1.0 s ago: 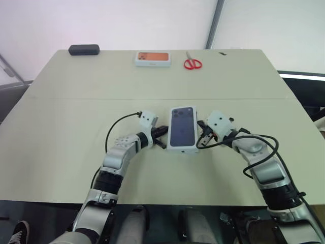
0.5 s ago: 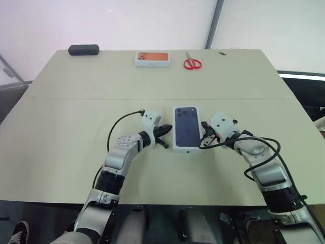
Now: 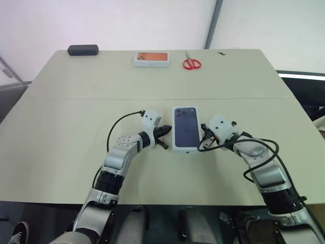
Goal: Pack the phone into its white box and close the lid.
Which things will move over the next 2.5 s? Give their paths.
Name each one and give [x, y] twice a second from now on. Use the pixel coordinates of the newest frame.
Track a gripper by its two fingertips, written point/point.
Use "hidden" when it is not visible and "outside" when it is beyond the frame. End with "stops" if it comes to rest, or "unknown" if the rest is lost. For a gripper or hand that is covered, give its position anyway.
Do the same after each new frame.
left gripper: [171, 127]/[172, 128] [168, 120]/[169, 122] [177, 121]/[178, 122] [170, 121]/[173, 125] [156, 118]/[163, 125] [141, 114]/[153, 125]
right gripper: [202, 125]/[201, 126] [212, 112]/[211, 113] [200, 122]/[198, 124] [200, 123]/[196, 128] [200, 121]/[193, 132] [201, 118]/[190, 136]

